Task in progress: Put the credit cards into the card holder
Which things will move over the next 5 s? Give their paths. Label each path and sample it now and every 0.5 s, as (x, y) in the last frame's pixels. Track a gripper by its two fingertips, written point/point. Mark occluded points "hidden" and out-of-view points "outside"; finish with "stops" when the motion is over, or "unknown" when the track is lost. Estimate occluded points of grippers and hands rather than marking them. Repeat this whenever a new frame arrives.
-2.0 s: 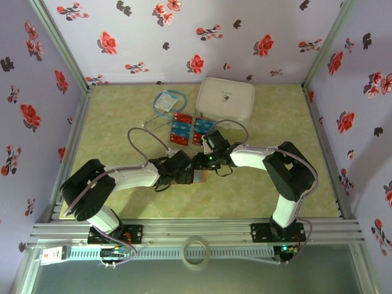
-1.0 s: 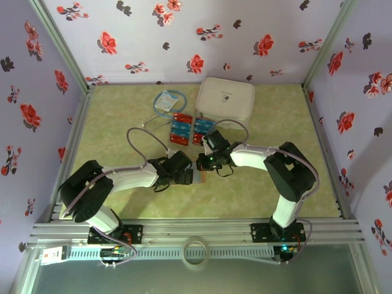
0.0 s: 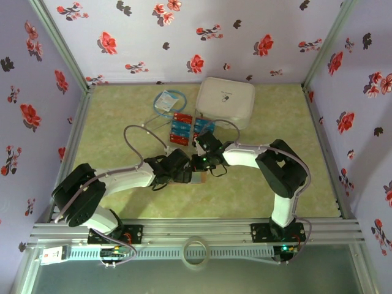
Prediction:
robot's left gripper: (165, 170)/(186, 172) (163, 173)/(184, 176) (163, 174)/(184, 176) (163, 174)/(184, 176) (154, 164)/(176, 164) (140, 167)/(162, 164) (141, 168)/(163, 167) (145, 170)/(166, 169) stops
robot's right gripper: (192, 168)/(192, 168) (191, 169)/(192, 169) (191, 162)/(197, 162) (188, 165)/(195, 165) (179, 164)/(185, 165) (168, 167)/(175, 168) (178, 148)/(185, 148) (199, 130)/(206, 127) (201, 136)/(207, 132) (202, 139)/(206, 136) (203, 137)/(205, 135)

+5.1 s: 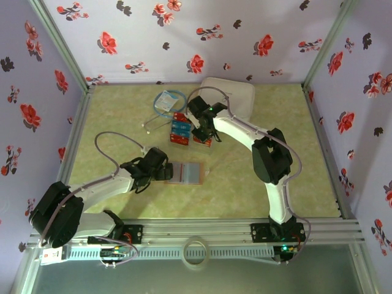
red credit card: (202, 140) (202, 139) (201, 132) (198, 151) (193, 156) (187, 162) (187, 163) (186, 165) (186, 167) (186, 169) (186, 171)
robot's right gripper: (203, 137)/(205, 136) (202, 137)/(202, 137) (200, 130)/(201, 130) (203, 149)/(203, 149) (198, 156)/(198, 156) (193, 162)/(193, 162) (193, 163)/(193, 163) (192, 166)/(192, 166) (192, 168)/(192, 168) (191, 169)/(191, 169) (193, 172)/(193, 172)

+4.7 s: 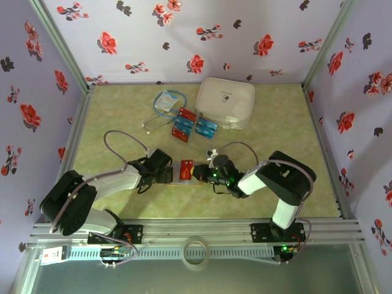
red credit card: (186, 170) (187, 172) (187, 173) (185, 173) (184, 173) (180, 173) (178, 173) (178, 173) (177, 173) (175, 173) (172, 173)
robot's left gripper: (146, 173)/(167, 173) (146, 173)/(167, 173) (146, 173)/(167, 173) (146, 173)/(167, 173) (146, 173)/(167, 173) (146, 171)/(167, 171) (139, 172)/(160, 169) (135, 175)/(157, 172) stops
robot's right gripper: (192, 170)/(192, 170) (193, 173)/(193, 173) (193, 174)/(193, 174) (191, 174)/(191, 174) (189, 174)/(189, 174) (181, 172)/(185, 173) (183, 171)/(190, 171) (188, 171)/(188, 171) (186, 171)/(186, 171) (182, 171)/(182, 171) (177, 171)/(177, 171)

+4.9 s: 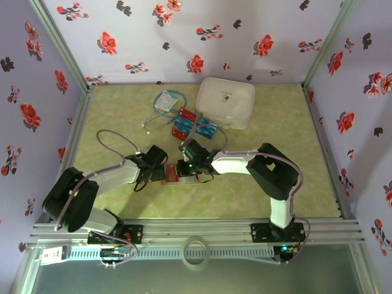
tan card holder with clear sleeves: (180, 173) (180, 173) (180, 173) (180, 173) (178, 173) (178, 173) (178, 173) (178, 173) (178, 173) (182, 173) (188, 171)
robot's left gripper: (136, 176)/(157, 173) (135, 175)/(156, 172) (132, 176)/(153, 172) (132, 177)/(154, 173) (133, 177)/(155, 173) (134, 177)/(155, 173) (137, 171)/(159, 167) (145, 170)/(167, 167) stops
robot's right gripper: (179, 171)/(179, 171) (178, 170)/(178, 170) (181, 173)/(181, 173) (179, 176)/(179, 176) (176, 176)/(176, 176) (175, 174)/(176, 174) (190, 163)/(195, 163) (191, 166)/(194, 166) (191, 171)/(199, 170) (204, 170)/(208, 170) (211, 164)/(214, 163)

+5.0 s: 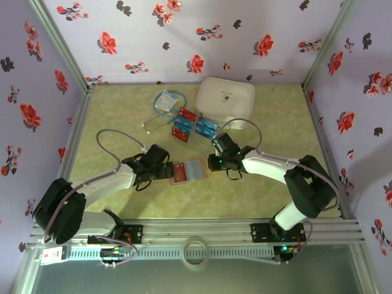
robot's left gripper: (147, 171)/(168, 169) (148, 172)/(170, 171) (149, 173)/(170, 172) (149, 173)/(170, 172) (149, 173)/(170, 172) (148, 173)/(170, 172) (139, 172)/(160, 166) (136, 173)/(158, 168) (147, 171)/(168, 168) stops
robot's right gripper: (211, 163)/(214, 163) (208, 160)/(214, 160) (198, 168)/(206, 166) (196, 169)/(205, 168) (189, 170)/(197, 169) (181, 168)/(189, 168) (173, 170)/(181, 171) (171, 168)/(178, 169) (195, 130)/(204, 129) (203, 130)/(210, 126) (204, 131)/(210, 127)

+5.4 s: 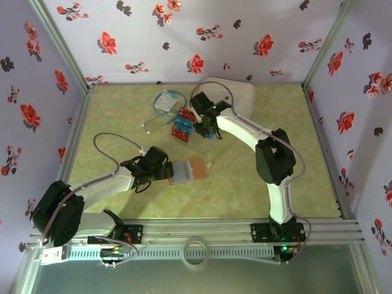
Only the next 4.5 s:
blue credit card: (205, 132) (204, 131) (203, 131) (201, 143) (198, 159) (194, 163) (194, 165) (194, 165) (191, 161) (193, 165)
robot's left gripper: (147, 172)/(168, 169) (147, 172)/(168, 169) (146, 172)/(167, 169) (147, 169)/(169, 166) (150, 172)/(172, 171) (153, 172)/(175, 173) (153, 172)/(175, 173) (152, 174)/(173, 175) (150, 174)/(172, 175) (152, 171)/(174, 172)
robot's right gripper: (205, 130)/(208, 128) (204, 129)/(206, 128) (202, 131)/(202, 131) (199, 125)/(199, 125) (201, 157)/(201, 157) (197, 159)/(197, 159) (198, 163)/(198, 163) (198, 163)/(198, 163) (195, 159)/(195, 159) (198, 164)/(198, 164)

